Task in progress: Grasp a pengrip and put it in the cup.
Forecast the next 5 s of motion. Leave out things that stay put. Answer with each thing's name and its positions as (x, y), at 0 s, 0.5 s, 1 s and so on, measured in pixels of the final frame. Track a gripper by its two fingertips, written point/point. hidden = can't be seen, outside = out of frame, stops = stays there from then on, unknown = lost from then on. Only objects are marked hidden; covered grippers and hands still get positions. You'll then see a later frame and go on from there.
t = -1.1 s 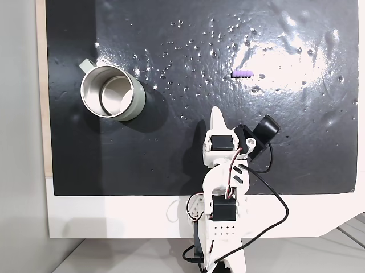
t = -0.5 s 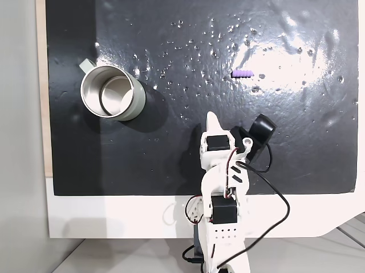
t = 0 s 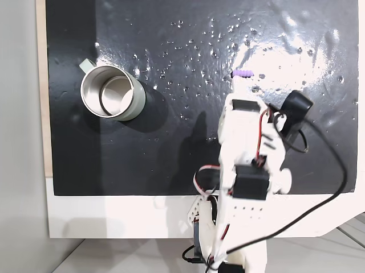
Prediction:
gripper: (235, 92)/(238, 80) (238, 91)/(245, 62) (241, 89)/(247, 65) (240, 90)/(243, 67) (244, 87)/(245, 81) (246, 91)/(246, 90) (252, 85)/(252, 84) (255, 82)/(255, 81) (197, 72)/(197, 72) (139, 75)/(138, 74) (104, 86)/(104, 85)

